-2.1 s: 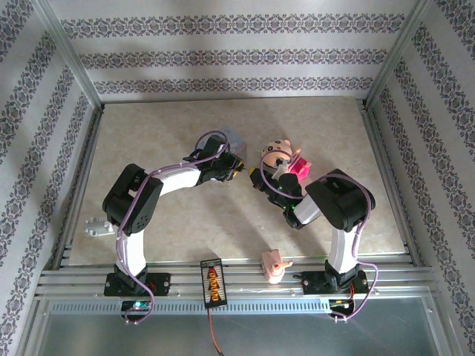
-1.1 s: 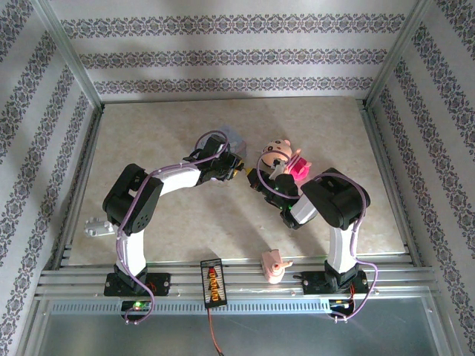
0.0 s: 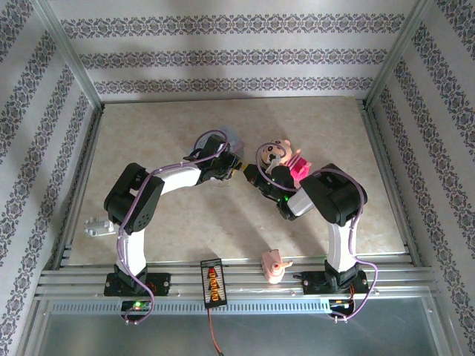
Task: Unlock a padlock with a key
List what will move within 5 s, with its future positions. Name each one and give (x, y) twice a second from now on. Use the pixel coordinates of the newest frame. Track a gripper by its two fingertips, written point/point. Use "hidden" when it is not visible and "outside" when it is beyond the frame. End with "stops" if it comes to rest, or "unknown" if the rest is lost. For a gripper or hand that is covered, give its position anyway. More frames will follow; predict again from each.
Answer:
light blue tin box: (220, 150) (217, 150) (217, 150) (221, 151) (228, 153) stops
small black padlock: (237, 166) (235, 165) (234, 167) (235, 169) (238, 173) stops
small silver key: (242, 167) (240, 167) (239, 170) (240, 173) (244, 178) stops
robot's left gripper: (237, 168)/(239, 162) (235, 167)/(237, 161) (234, 169)/(237, 164) (236, 171)/(240, 166) (240, 175)/(244, 170) (240, 176)/(244, 172) (240, 177)/(245, 172) (240, 177)/(245, 172) (240, 177)/(245, 172) (240, 177)/(245, 173) (236, 182)/(246, 171)
robot's right gripper: (244, 166)/(244, 166) (241, 165)/(241, 165) (240, 168)/(240, 168) (240, 170)/(243, 174) (244, 172)/(249, 178) (251, 177)/(255, 180) (245, 176)/(249, 178) (248, 177)/(251, 179) (248, 177)/(251, 179) (246, 178)/(247, 178) (242, 177)/(243, 177)

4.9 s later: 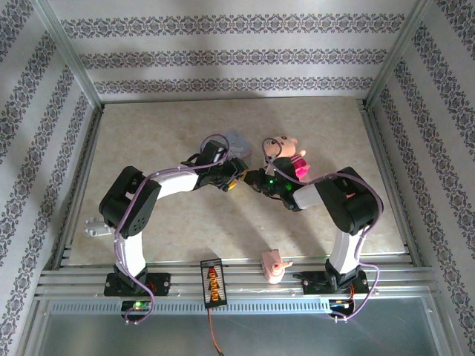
robot's left gripper: (237, 182)/(247, 171) (230, 182)/(237, 174) (233, 174)/(238, 168) (234, 172)/(239, 165) (236, 164)/(238, 163) (236, 164)/(237, 163) (236, 168)/(237, 166) (234, 176)/(235, 174) (235, 177)/(236, 175) (234, 175)/(235, 173) (234, 172)/(235, 170)
robot's right gripper: (243, 177)/(243, 177) (240, 175)/(240, 175) (239, 172)/(239, 172) (238, 171)/(238, 172) (239, 170)/(240, 171) (243, 168)/(248, 169) (241, 180)/(249, 176) (244, 186)/(253, 179) (239, 182)/(245, 176) (238, 179)/(239, 179) (238, 178)/(238, 178)

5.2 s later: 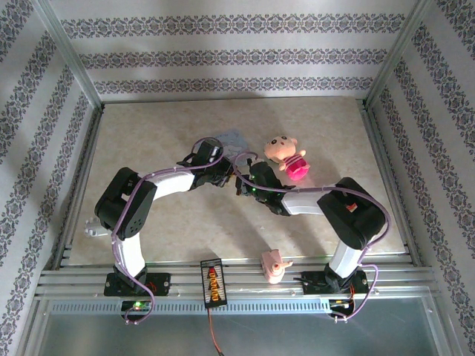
small silver key: (235, 176) (239, 177) (238, 180) (238, 184) (239, 186) (238, 186) (238, 186) (237, 186) (236, 185) (234, 185) (229, 184)
robot's left gripper: (235, 172)/(236, 169) (235, 174)/(236, 172) (234, 176)/(236, 174) (233, 177)/(236, 174) (232, 179)/(236, 174) (214, 183)/(231, 167) (192, 160)/(214, 149) (187, 159)/(211, 153) stops
robot's right gripper: (239, 178)/(239, 178) (246, 175)/(253, 176) (254, 168)/(263, 171) (247, 170)/(255, 174) (240, 172)/(247, 177) (241, 173)/(248, 176) (237, 172)/(244, 174) (234, 174)/(240, 176) (232, 173)/(238, 175) (232, 173)/(236, 174) (231, 171)/(234, 172)

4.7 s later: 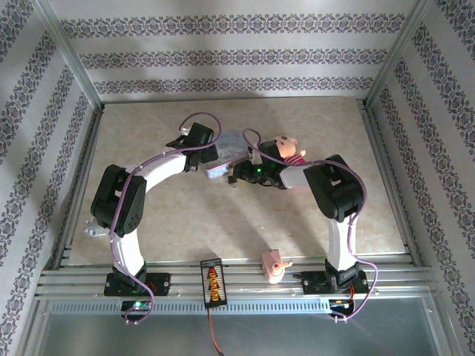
small black padlock: (232, 179) (227, 177) (229, 176) (234, 176) (235, 175) (237, 173) (238, 173) (244, 176) (246, 181) stops
small silver key: (234, 185) (226, 182) (226, 182) (231, 181) (232, 180) (233, 178) (235, 178) (241, 182) (243, 188) (241, 194) (241, 192)
robot's left gripper: (186, 158)/(210, 151) (185, 158)/(209, 151) (185, 158)/(209, 151) (185, 159)/(209, 151) (185, 162)/(208, 153) (185, 163)/(208, 153) (185, 163)/(208, 153) (183, 162)/(204, 152) (181, 154)/(195, 146) (185, 148)/(200, 140) (175, 147)/(195, 135)
robot's right gripper: (232, 173)/(236, 174) (231, 170)/(231, 170) (234, 170)/(234, 170) (240, 169)/(240, 169) (241, 169)/(241, 169) (242, 167)/(242, 167) (244, 165)/(244, 165) (250, 170)/(250, 171) (253, 178)/(253, 178) (251, 183)/(251, 183) (244, 170)/(244, 170)

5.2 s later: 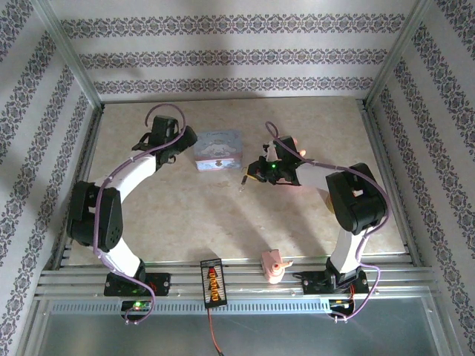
small black padlock: (244, 179) (255, 188) (259, 188) (259, 183) stops
small silver key: (241, 188) (254, 196) (259, 195) (259, 191) stops
robot's left gripper: (169, 148)/(190, 135) (161, 151)/(182, 137) (158, 153)/(179, 139) (155, 154)/(175, 139) (153, 155)/(173, 140) (147, 153)/(167, 137) (128, 158)/(150, 141) (114, 165)/(138, 150) (111, 175)/(137, 162) (114, 174)/(139, 163) (120, 164)/(146, 157)
robot's right gripper: (247, 172)/(247, 172) (259, 182)/(259, 182) (263, 185)/(263, 185) (261, 177)/(261, 177) (264, 176)/(266, 176) (263, 173)/(269, 173) (277, 162)/(288, 162) (300, 166)/(317, 169) (324, 171)/(351, 183) (330, 169)/(357, 180) (325, 161)/(353, 167)

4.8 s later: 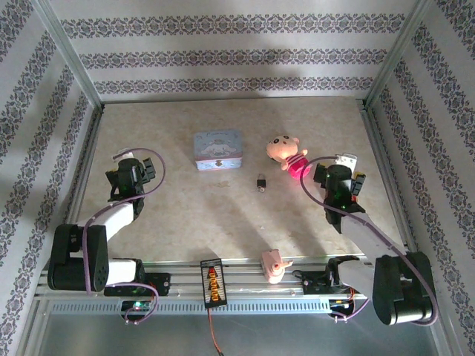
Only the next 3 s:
robot's left gripper: (117, 168)/(143, 160) (129, 170)/(155, 165) (146, 165)/(170, 166) stops
robot's right gripper: (327, 165)/(354, 172) (325, 158)/(353, 164) (325, 165)/(353, 171) (321, 165)/(348, 170) (312, 163)/(338, 165) (315, 157)/(341, 160) (316, 157)/(342, 161)

